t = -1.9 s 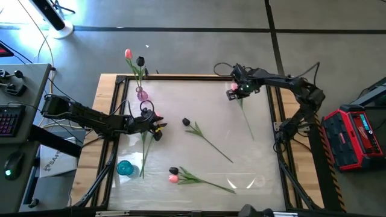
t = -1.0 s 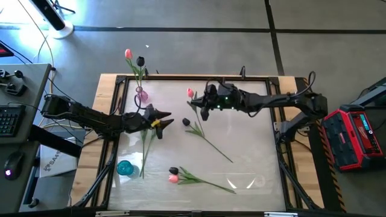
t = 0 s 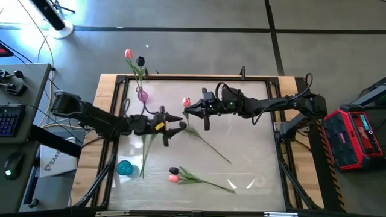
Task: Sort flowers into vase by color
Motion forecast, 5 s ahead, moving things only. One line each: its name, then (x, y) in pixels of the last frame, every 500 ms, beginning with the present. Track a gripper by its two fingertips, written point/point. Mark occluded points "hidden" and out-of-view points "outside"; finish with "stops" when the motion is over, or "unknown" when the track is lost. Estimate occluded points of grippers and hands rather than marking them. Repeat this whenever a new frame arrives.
pink tulip: (188, 112) (187, 116) (187, 119) (186, 121) (179, 117) (173, 113) (153, 95) (134, 80) (129, 75) (130, 73) (131, 71)
robot's left gripper: (184, 119)/(185, 128) (191, 119)/(193, 126) (193, 129)/(193, 130) (193, 128)/(193, 128) (193, 127)/(193, 127) (184, 117)/(184, 117) (158, 95)/(158, 95) (136, 80)/(136, 80) (131, 74)/(131, 74) (133, 71)/(133, 71) (133, 72)/(134, 73)
robot's right gripper: (185, 110)/(185, 110) (185, 116)/(185, 116) (185, 122)/(185, 121) (186, 125)/(186, 123) (199, 122)/(199, 117) (205, 119)/(206, 114) (197, 113)/(199, 109) (194, 114)/(196, 110) stops

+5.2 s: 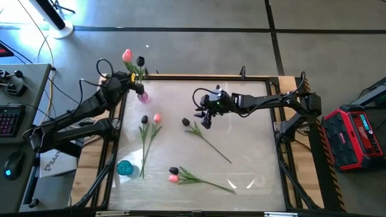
pink tulip: (132, 71) (136, 78) stops
robot's left gripper: (133, 73)/(135, 73) (132, 76)/(138, 78) (128, 74)/(133, 76) (135, 84)/(140, 88) (141, 99)/(145, 103) (155, 106)/(157, 111) (158, 109)/(160, 113) (160, 113)/(163, 118) (164, 117)/(167, 121) stops
robot's right gripper: (194, 115)/(196, 111) (190, 118)/(192, 114) (188, 126)/(189, 122) (190, 125)/(191, 121) (191, 125)/(193, 121) (191, 128)/(193, 124) (191, 122)/(191, 122) (190, 119)/(190, 119) (189, 129)/(190, 124) (191, 129)/(192, 126) (190, 124)/(190, 124)

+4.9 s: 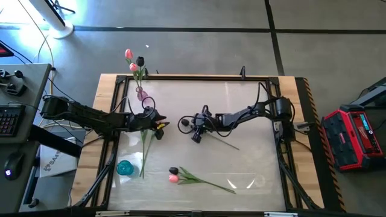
black tulip: (207, 133) (200, 122) (191, 118) (184, 116) (181, 117) (180, 117) (178, 117) (155, 101) (131, 82) (124, 75) (128, 70)
robot's left gripper: (166, 118)/(169, 123) (168, 118)/(171, 123) (173, 117)/(175, 122) (176, 118)/(176, 127) (186, 118)/(186, 127) (185, 119)/(186, 122) (182, 119)/(182, 119) (158, 103)/(158, 103) (134, 86)/(134, 86) (124, 76)/(124, 76) (129, 71)/(129, 71)
robot's right gripper: (191, 126)/(192, 125) (186, 112)/(186, 112) (176, 107)/(176, 107) (177, 111)/(177, 111) (174, 112)/(174, 112) (173, 115)/(173, 115) (172, 113)/(172, 112) (176, 111)/(177, 107) (178, 112)/(179, 108) stops

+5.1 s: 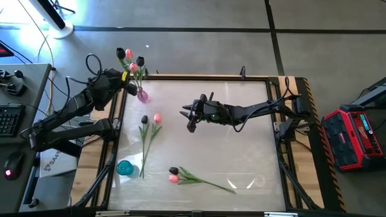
black tulip: (128, 69) (131, 71) (134, 77) (133, 82) (131, 86) stops
robot's left gripper: (129, 71)/(129, 71) (132, 75)/(132, 75) (132, 77)/(134, 78) (126, 77)/(133, 80) (123, 76)/(128, 80) (128, 75)/(133, 79) (133, 72)/(138, 81) (162, 113)/(161, 120) (164, 130)/(166, 136) (164, 139)/(167, 145) (165, 140)/(168, 146)
robot's right gripper: (181, 112)/(183, 108) (181, 112)/(183, 108) (184, 113)/(186, 109) (187, 113)/(190, 109) (186, 123)/(188, 120) (185, 124)/(187, 120) (184, 122)/(186, 118) (185, 131)/(187, 128) (186, 144)/(189, 140) (185, 152)/(187, 148) (181, 167)/(182, 162)

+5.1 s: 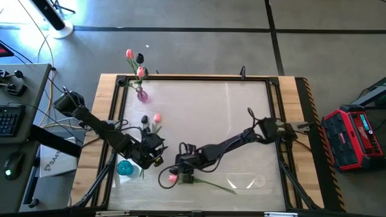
black tulip: (198, 179) (198, 179) (198, 177) (198, 174) (194, 171) (173, 162) (152, 152) (153, 155) (164, 158) (163, 152) (161, 151)
robot's left gripper: (165, 140)/(168, 146) (165, 140)/(168, 146) (165, 139)/(168, 145) (165, 139)/(168, 145) (163, 134)/(166, 139) (155, 129)/(158, 136) (157, 141)/(159, 149) (160, 148)/(162, 157) (167, 151)/(167, 160) (173, 148)/(173, 154) (172, 152)/(172, 156)
robot's right gripper: (181, 169)/(182, 164) (184, 169)/(184, 166) (182, 175)/(182, 170) (181, 175)/(181, 171) (176, 168)/(176, 168) (166, 145)/(166, 145) (145, 145)/(145, 145) (148, 155)/(148, 155) (160, 147)/(160, 147) stops

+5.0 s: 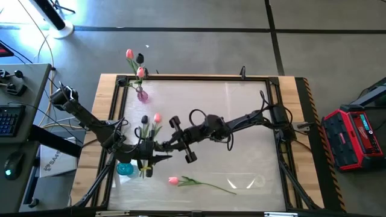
black tulip: (161, 151) (160, 151) (159, 140) (157, 129) (154, 123) (151, 123) (149, 123) (151, 123) (152, 129) (151, 128) (151, 125)
robot's left gripper: (172, 152)/(172, 156) (172, 151)/(172, 152) (160, 138)/(160, 138) (150, 128)/(150, 128) (146, 123)/(146, 123) (148, 122)/(148, 122) (152, 123)/(152, 123) (157, 127)/(158, 128) (161, 131)/(161, 132) (161, 131)/(161, 131) (149, 128)/(149, 128)
robot's right gripper: (163, 147)/(163, 147) (163, 149)/(163, 149) (160, 146)/(158, 143) (158, 134)/(157, 130) (156, 126)/(156, 122) (157, 108)/(157, 105) (152, 114)/(152, 114) (151, 116)/(151, 116) (153, 126)/(153, 126) (157, 126)/(157, 121) (173, 127)/(173, 119)

